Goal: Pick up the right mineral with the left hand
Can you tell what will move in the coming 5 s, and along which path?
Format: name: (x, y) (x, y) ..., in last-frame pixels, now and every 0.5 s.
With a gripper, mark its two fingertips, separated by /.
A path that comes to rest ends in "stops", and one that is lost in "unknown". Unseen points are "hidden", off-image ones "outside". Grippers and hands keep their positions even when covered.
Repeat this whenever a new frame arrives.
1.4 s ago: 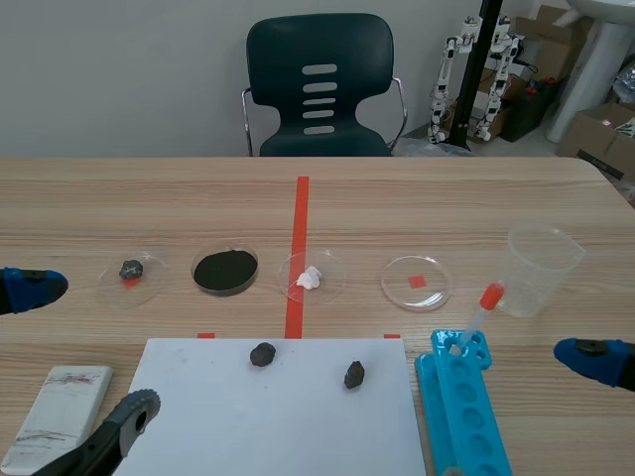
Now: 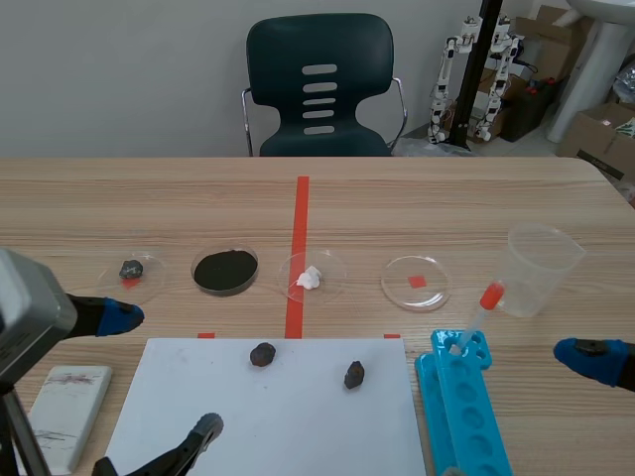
robot's left gripper: (147, 323)/(218, 408) (231, 282)/(312, 324) (281, 314)/(353, 352) (309, 346)/(381, 384) (313, 357)/(385, 395) (331, 357)/(382, 383) (341, 361)/(373, 377) (346, 363)/(367, 374) (344, 370)/(361, 379) (348, 372)/(358, 377) (337, 341)/(347, 346)

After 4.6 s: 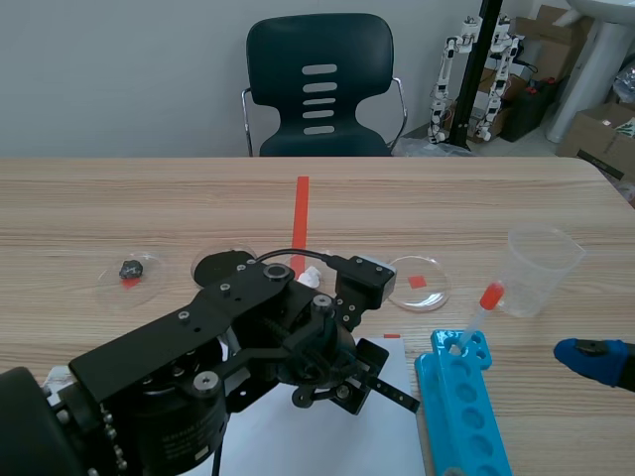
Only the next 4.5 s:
dark brown mineral: hidden hidden (203, 265) (158, 281) (146, 302) (141, 310) stops
robot's left gripper: (349, 371)/(359, 376) (312, 324)/(322, 329) (198, 266)/(209, 271) (142, 289)/(154, 299) (137, 310)/(149, 322) stops

